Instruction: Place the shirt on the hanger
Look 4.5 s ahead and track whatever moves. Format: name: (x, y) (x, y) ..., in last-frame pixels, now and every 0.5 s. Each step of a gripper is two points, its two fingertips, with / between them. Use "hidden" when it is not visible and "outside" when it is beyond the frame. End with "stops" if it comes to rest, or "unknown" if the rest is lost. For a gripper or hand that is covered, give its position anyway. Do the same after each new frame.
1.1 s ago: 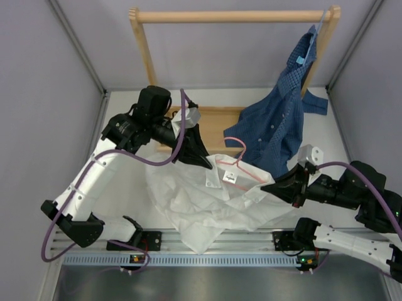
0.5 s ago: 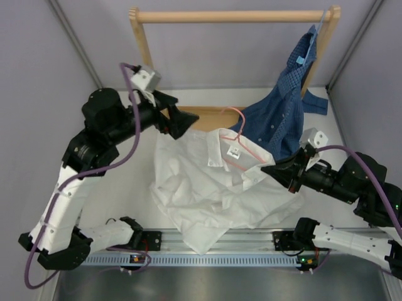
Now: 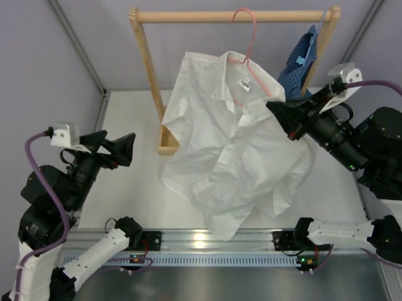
white shirt: (234, 142) (228, 157) (209, 126) (202, 132) (203, 139) stops
pink hanger: (242, 74) (222, 91) (216, 54) (205, 48) (204, 64) stops
robot's left gripper: (107, 130)/(134, 132) (127, 163)/(151, 165) (122, 161)/(147, 159) (114, 162)/(139, 157) (108, 163)/(132, 155) (109, 163)/(133, 155) (104, 164)/(128, 155) stops
robot's right gripper: (269, 102)/(270, 101) (238, 111)/(239, 111) (226, 77)/(227, 77) (207, 67)/(208, 67) (190, 76)/(214, 78) (232, 115)/(261, 108) (290, 148)/(321, 146) (302, 151)/(333, 153) (305, 151)/(336, 153) (305, 151)/(336, 153)

